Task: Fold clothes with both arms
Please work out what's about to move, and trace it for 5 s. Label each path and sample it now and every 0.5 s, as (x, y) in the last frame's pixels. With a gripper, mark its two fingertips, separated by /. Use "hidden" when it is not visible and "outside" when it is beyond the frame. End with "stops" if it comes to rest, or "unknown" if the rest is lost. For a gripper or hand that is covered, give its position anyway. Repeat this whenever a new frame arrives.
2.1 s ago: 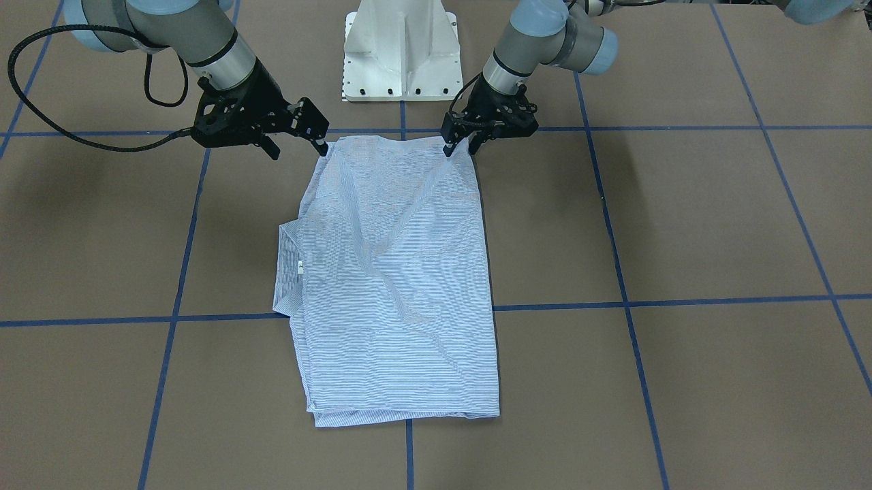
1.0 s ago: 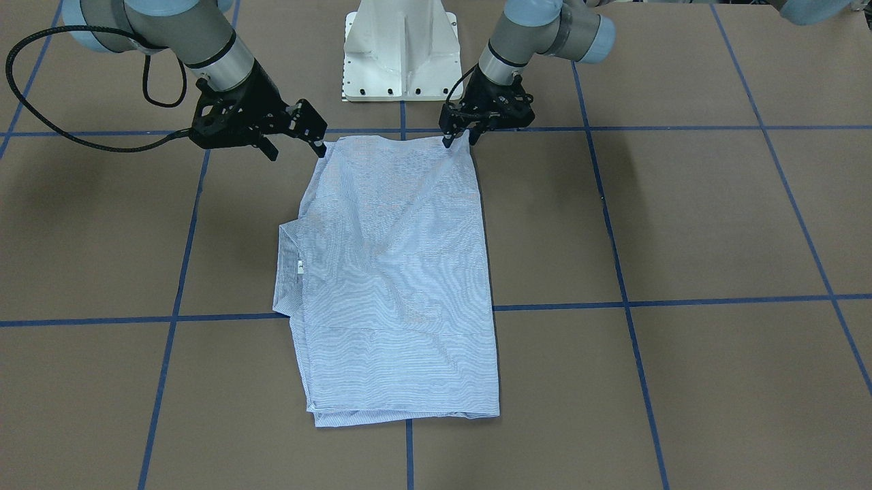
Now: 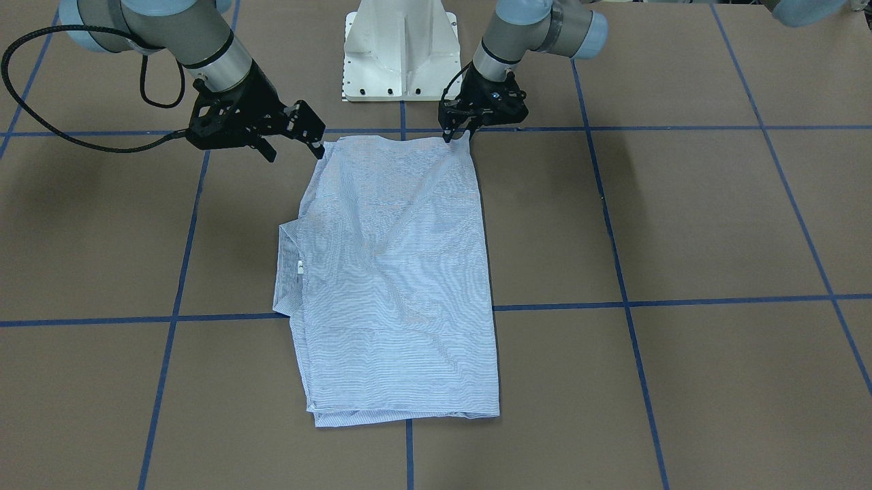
robot's right gripper: (320, 157)/(276, 160) (319, 158)/(274, 161) (318, 159)/(274, 161) (318, 159)/(273, 162) (317, 160)/(273, 162) (317, 159)/(273, 162) (316, 161)/(272, 162) (334, 157)/(292, 153) (348, 151)/(310, 143) (350, 148)/(314, 136) (356, 155)/(320, 142)

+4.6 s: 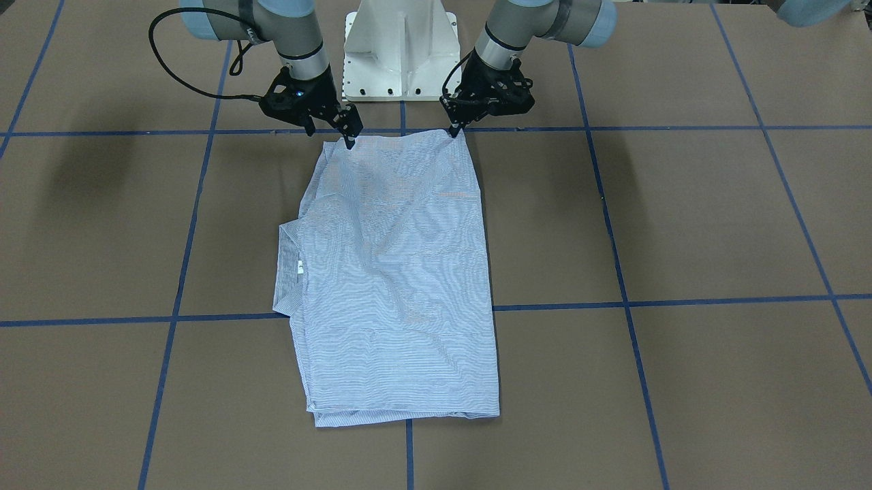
light blue striped shirt: (392, 283) (392, 283) (392, 283) (392, 283) (392, 283) (392, 283) (392, 283) (391, 282) (390, 282) (388, 271) (387, 253)
robot's right gripper: (351, 150)/(315, 137) (356, 157)/(321, 144) (351, 159)/(324, 149) (349, 159)/(324, 149) (347, 158)/(318, 145) (347, 158)/(317, 145) (345, 158)/(318, 146) (337, 156)/(326, 151) (333, 155)/(331, 154) (336, 147)/(334, 147) (345, 120)/(343, 119)

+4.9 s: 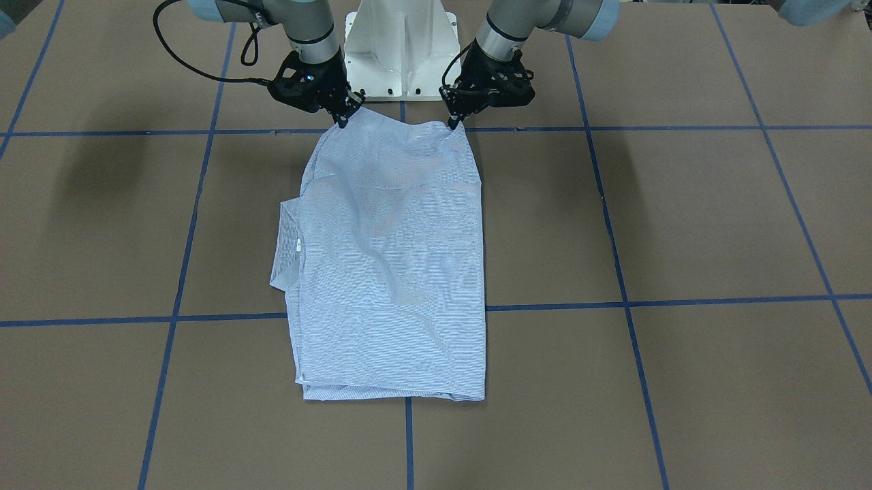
light blue striped shirt: (387, 261) (389, 213) (390, 165) (391, 144) (391, 151) (391, 159) (392, 182) (392, 190) (391, 194) stops
robot's left gripper: (452, 128)/(452, 128) (452, 89)/(452, 89) (449, 40)/(448, 40) (452, 2)/(451, 2) (453, 31)/(452, 31) (450, 71)/(449, 71) (467, 124)/(466, 124) (466, 171)/(465, 171) (472, 202)/(471, 202) (474, 209)/(473, 209) (484, 209)/(463, 211)
robot's right gripper: (342, 126)/(341, 126) (345, 89)/(343, 88) (337, 46)/(335, 45) (334, 9)/(332, 8) (323, 55)/(322, 54) (320, 93)/(318, 93) (321, 140)/(319, 139) (321, 183)/(319, 182) (333, 206)/(331, 205) (333, 226)/(330, 225) (342, 245)/(317, 228)

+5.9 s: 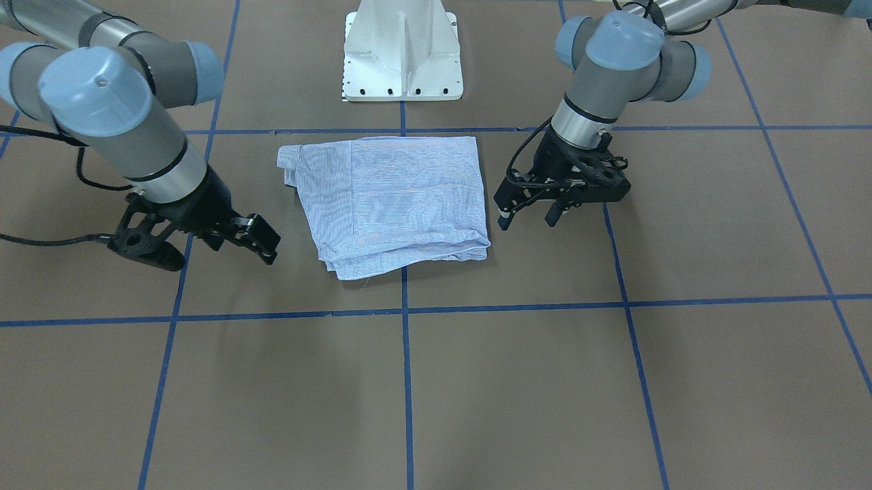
robot's left gripper: (543, 224)/(500, 227) (640, 254)/(593, 258) (765, 281)/(710, 280) outside/(819, 267) outside/(851, 265) outside/(871, 269) outside outside outside stops
robot's right gripper: (272, 259)/(223, 247) (107, 293)/(43, 292) outside outside outside outside outside outside outside outside outside

